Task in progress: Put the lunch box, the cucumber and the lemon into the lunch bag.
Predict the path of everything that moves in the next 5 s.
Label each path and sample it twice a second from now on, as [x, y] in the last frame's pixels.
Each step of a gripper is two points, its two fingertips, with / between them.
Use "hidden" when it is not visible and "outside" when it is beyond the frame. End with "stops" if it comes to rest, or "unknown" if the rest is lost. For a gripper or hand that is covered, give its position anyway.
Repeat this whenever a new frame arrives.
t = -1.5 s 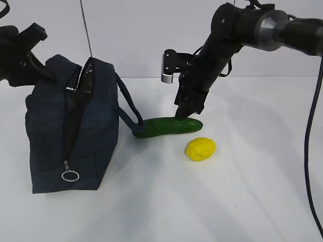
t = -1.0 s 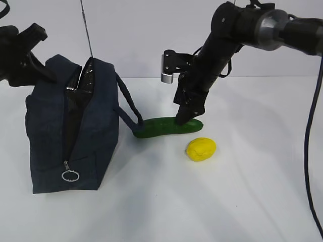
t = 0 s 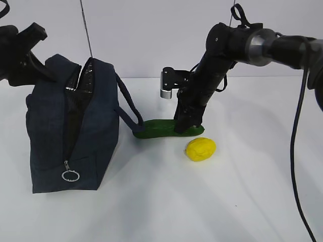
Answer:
navy lunch bag: [74, 124] [74, 124] [74, 124] [74, 124] [74, 124] [76, 122] [78, 121] [81, 119] [84, 117] stops
green cucumber: [168, 129] [172, 121] [175, 113] [184, 90] [192, 44] [172, 33] [140, 41] [121, 57] [108, 79] [99, 95] [100, 97]
robot's left gripper: [55, 79]/[55, 79] [55, 79]/[55, 79] [55, 79]/[55, 79] [55, 79]/[55, 79] [55, 78]/[55, 78] [55, 74]/[55, 74] [54, 71]/[54, 71] [59, 65]/[59, 65] [62, 63]/[62, 63] stops
robot's right gripper: [181, 128]/[180, 119] [181, 127]/[180, 118] [181, 119]/[180, 111] [200, 91]/[200, 82] [204, 44]/[210, 38] [185, 10]/[196, 17] [145, 28]/[159, 37] [111, 52]/[129, 58] [98, 74]/[115, 79] [96, 89]/[112, 92] [97, 91]/[113, 95]

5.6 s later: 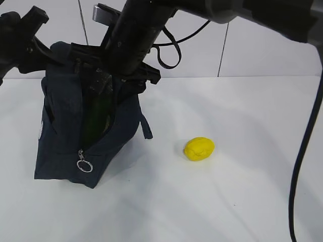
robot's right gripper: [89, 90]/[120, 96] [112, 52]/[142, 50] [134, 75]/[162, 69] [188, 112]/[213, 96] [207, 146]/[230, 127] [218, 139]/[242, 127] [207, 123]/[233, 117] [200, 126]/[228, 138] [196, 120]/[218, 137] [196, 132]/[218, 149] [193, 138]/[214, 154]

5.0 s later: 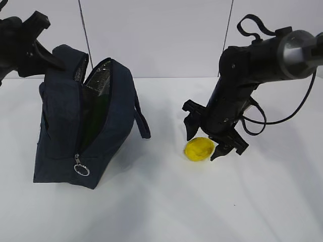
yellow lemon: [199, 149] [199, 149] [199, 149] [199, 149] [197, 148] [197, 148] [196, 142] [186, 109] [158, 49] [129, 40] [110, 59]
robot's right gripper: [193, 138]/[213, 154] [189, 138]/[209, 155] [190, 137]/[210, 153] [190, 137]/[210, 153] [192, 139]/[208, 151] [193, 139]/[209, 151] [191, 140]/[206, 153] [189, 105]/[209, 111] [151, 34]/[171, 43] [113, 35]/[135, 44] [106, 38]/[128, 46]

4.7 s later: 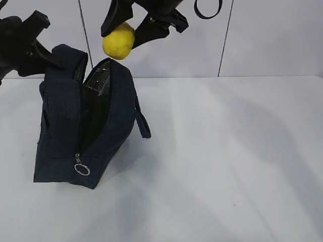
navy lunch bag: [84, 117] [84, 117] [84, 117] [84, 117] [84, 117] [84, 117] [84, 117] [106, 108] [139, 119] [153, 117] [164, 118]
green cucumber: [94, 121] [94, 121] [92, 123] hidden hidden hidden hidden [101, 103] hidden hidden hidden
yellow lemon: [119, 41] [104, 73] [91, 102] [82, 126] [80, 134] [82, 132] [85, 130] [110, 120] [140, 130] [153, 129] [165, 129]
robot's left gripper: [63, 66]/[63, 66] [64, 66]/[64, 66] [64, 67]/[64, 67] [64, 67]/[64, 67] [64, 67]/[64, 67] [64, 67]/[64, 67] [64, 67]/[64, 67] [78, 70]/[78, 70] [111, 79]/[111, 79] [135, 78]/[135, 78] [136, 78]/[136, 78]
robot's right gripper: [111, 32]/[133, 43] [98, 67]/[118, 71] [86, 82]/[113, 83] [106, 35]/[127, 39] [132, 53]/[150, 58] [126, 79]/[140, 84] [129, 86]/[130, 86] [146, 64]/[146, 64] [172, 74]/[172, 74] [186, 70]/[186, 70] [192, 71]/[194, 71]

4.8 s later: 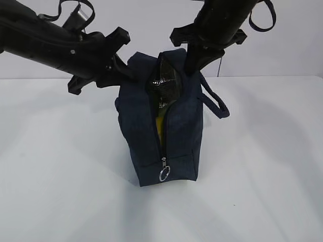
navy lunch bag: [161, 116] [167, 120] [172, 124] stops
yellow lemon: [161, 128] [170, 131] [177, 133] stops
robot's left gripper: [136, 78]/[136, 78] [133, 80]/[139, 74] [116, 72]/[125, 62] [91, 59]/[103, 51] [82, 66]/[94, 58] [82, 66]/[93, 59] [82, 64]/[94, 56] [82, 64]/[94, 56] [82, 63]/[93, 56] [82, 61]/[93, 53] [83, 60]/[94, 52]
robot's right gripper: [191, 71]/[191, 71] [184, 71]/[202, 68] [198, 33]/[221, 29] [198, 18]/[223, 19] [217, 123]/[245, 119] [235, 127]/[262, 119] [211, 89]/[239, 81] [188, 117]/[215, 110] [195, 140]/[221, 131] [201, 162]/[227, 154] [170, 195]/[196, 185]

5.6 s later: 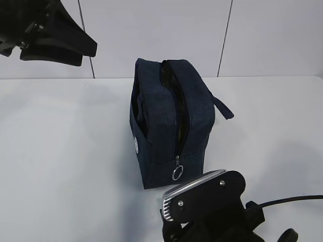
robot's left gripper: [83, 59]/[94, 51] [81, 56]/[92, 48] [41, 48]/[51, 39] [54, 73]/[61, 72] [64, 87]/[71, 90] [68, 86]/[75, 91] [69, 84]/[76, 88] stops
robot's right gripper: [162, 212]/[190, 197] [164, 206]/[192, 192] [162, 206]/[190, 192] [147, 199]/[175, 185] [154, 200]/[182, 186] [165, 193]/[192, 181] [168, 181]/[195, 174] [164, 182]/[190, 174] [163, 173]/[188, 168] [164, 175]/[188, 170] [169, 173]/[192, 169]

